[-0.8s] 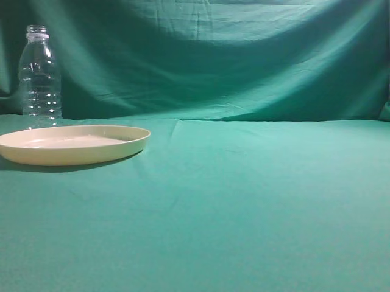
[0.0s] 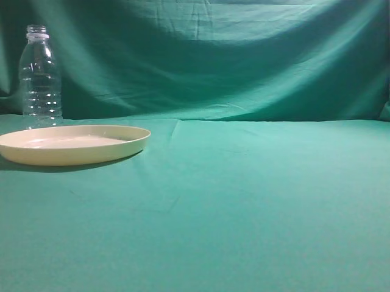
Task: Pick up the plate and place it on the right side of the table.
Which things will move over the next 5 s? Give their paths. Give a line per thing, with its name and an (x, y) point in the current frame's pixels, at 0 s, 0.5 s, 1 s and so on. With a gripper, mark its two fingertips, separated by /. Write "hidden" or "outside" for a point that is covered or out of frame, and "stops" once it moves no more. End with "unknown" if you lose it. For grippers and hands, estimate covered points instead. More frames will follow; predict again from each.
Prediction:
cream round plate: (73, 145) (73, 145) (73, 145) (73, 145) (73, 145) (73, 145) (74, 144) (100, 132) (203, 85) (281, 101) (352, 137)
black robot gripper: outside outside outside (339, 7)/(346, 8) (216, 65)/(246, 66) (116, 119)/(163, 121) (129, 142)/(161, 144) (165, 118)/(171, 118) (251, 62)/(257, 61) outside outside

